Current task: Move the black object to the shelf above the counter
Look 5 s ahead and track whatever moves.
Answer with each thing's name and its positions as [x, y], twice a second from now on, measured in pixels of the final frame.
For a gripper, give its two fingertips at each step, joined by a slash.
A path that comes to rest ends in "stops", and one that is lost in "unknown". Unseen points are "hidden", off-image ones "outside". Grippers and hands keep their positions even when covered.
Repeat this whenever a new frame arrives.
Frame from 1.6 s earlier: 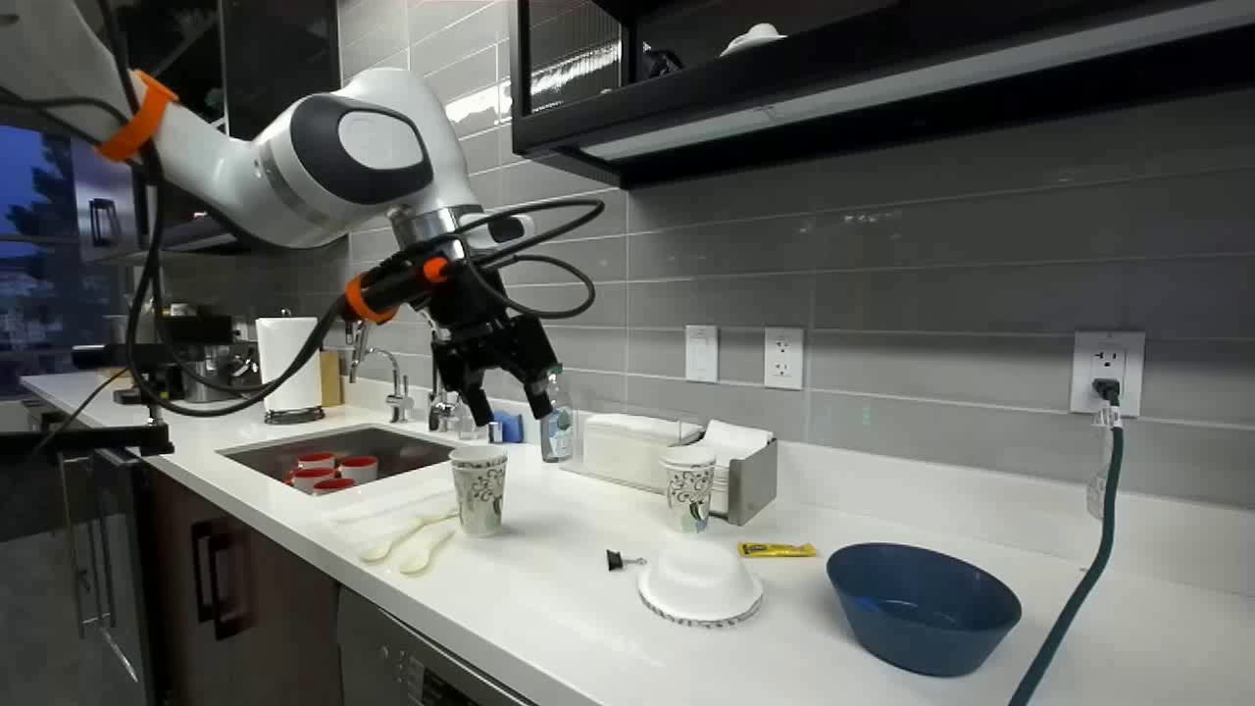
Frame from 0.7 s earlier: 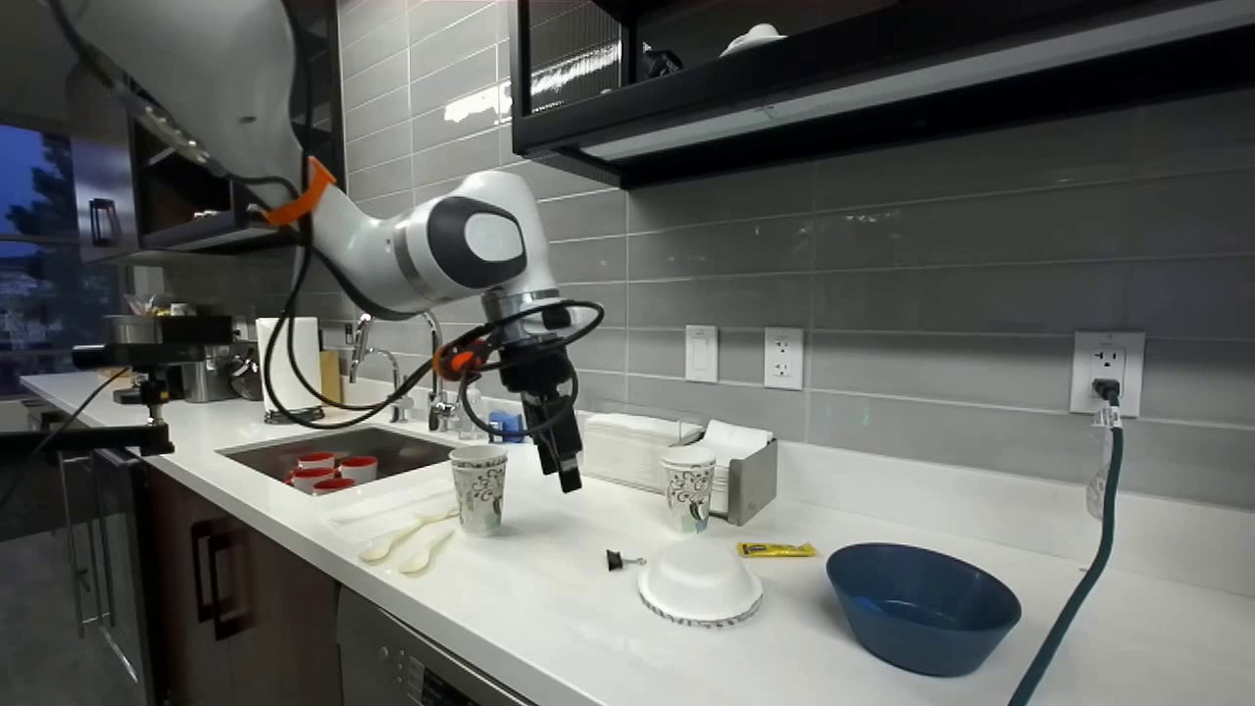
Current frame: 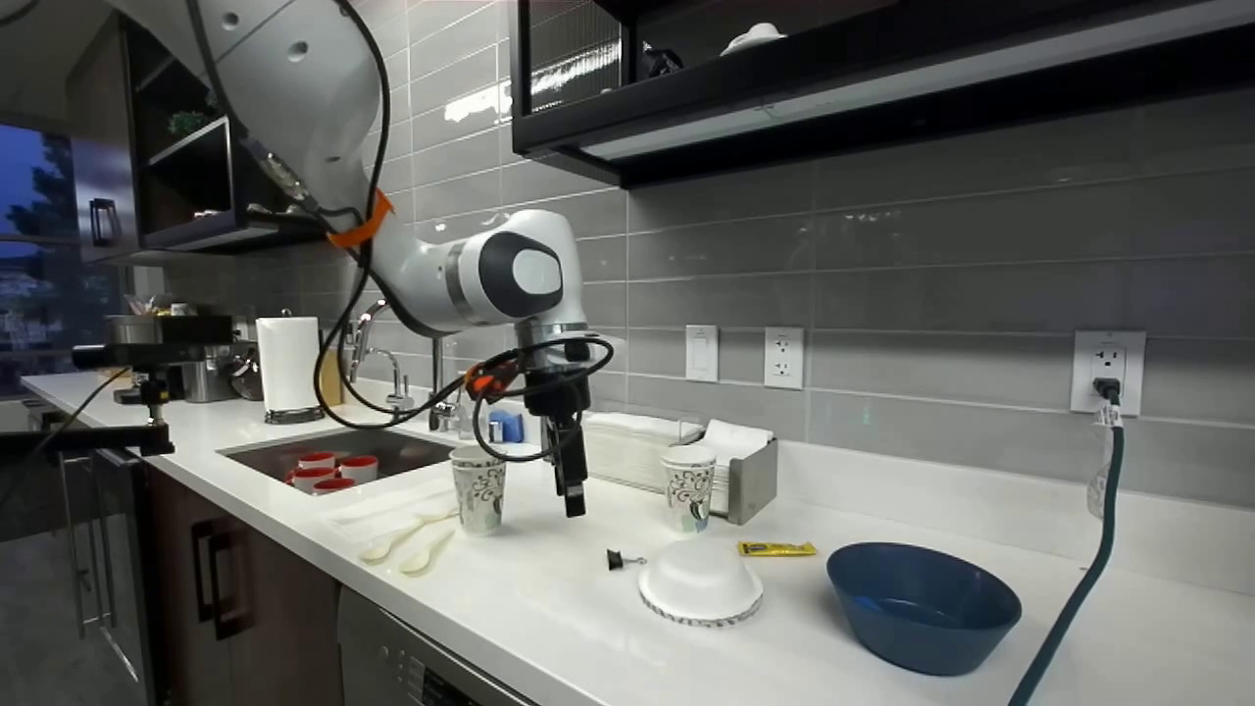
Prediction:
black binder clip: [620, 561] [620, 561] [620, 561] [620, 561] [620, 561] [623, 561] [625, 553] [618, 491] [612, 429] [607, 375] [614, 329]
gripper: [577, 514]/[567, 495] [576, 541]/[569, 508] [582, 557]/[571, 522] [605, 563]/[591, 529] [613, 569]/[597, 539] [612, 570]/[603, 554] [617, 568]/[610, 556] [594, 515]/[586, 504] [629, 441]/[623, 430] [599, 375]/[586, 369] [613, 339]/[601, 331]

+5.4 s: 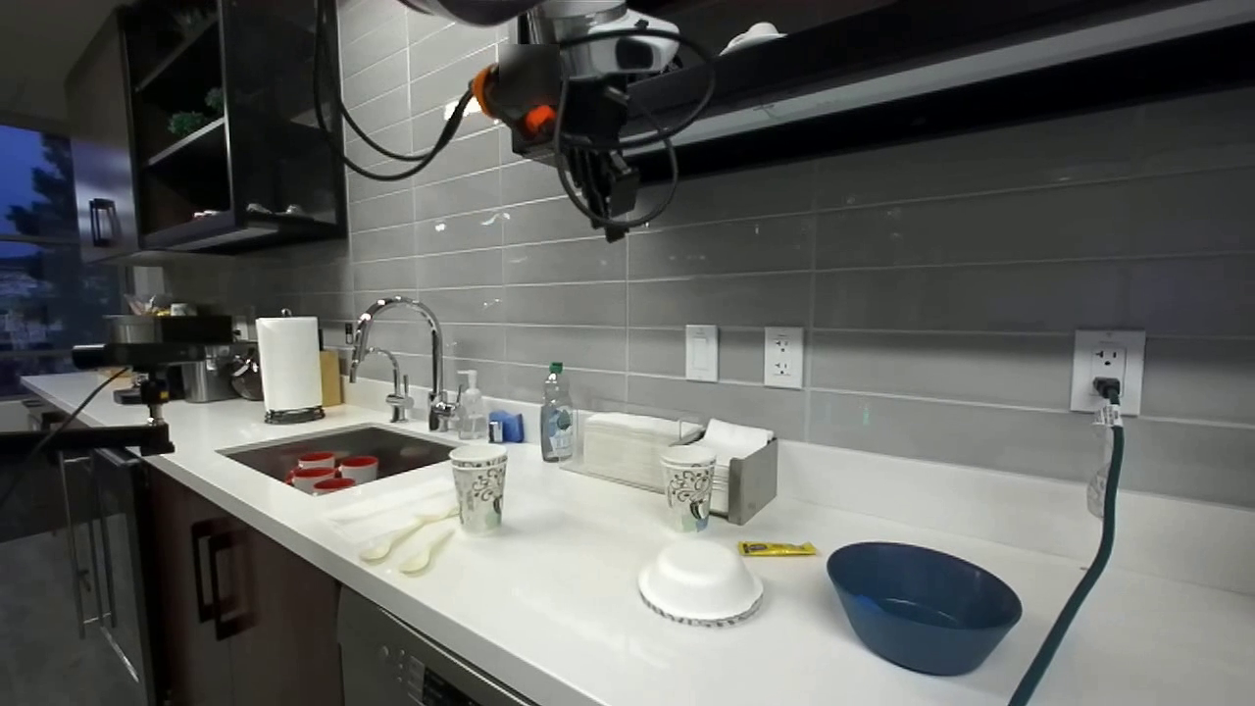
black binder clip: [620, 231] [652, 144] [680, 68] [688, 31] [694, 4] hidden hidden hidden hidden hidden hidden
gripper: [618, 241]/[605, 230] [650, 165]/[628, 157] [687, 65]/[662, 59] [692, 8]/[666, 4] [692, 9]/[665, 10] [694, 44]/[668, 45] [696, 35]/[671, 37] [691, 42]/[666, 46] [694, 62]/[669, 65] [708, 57]/[659, 65] [720, 23]/[655, 31]

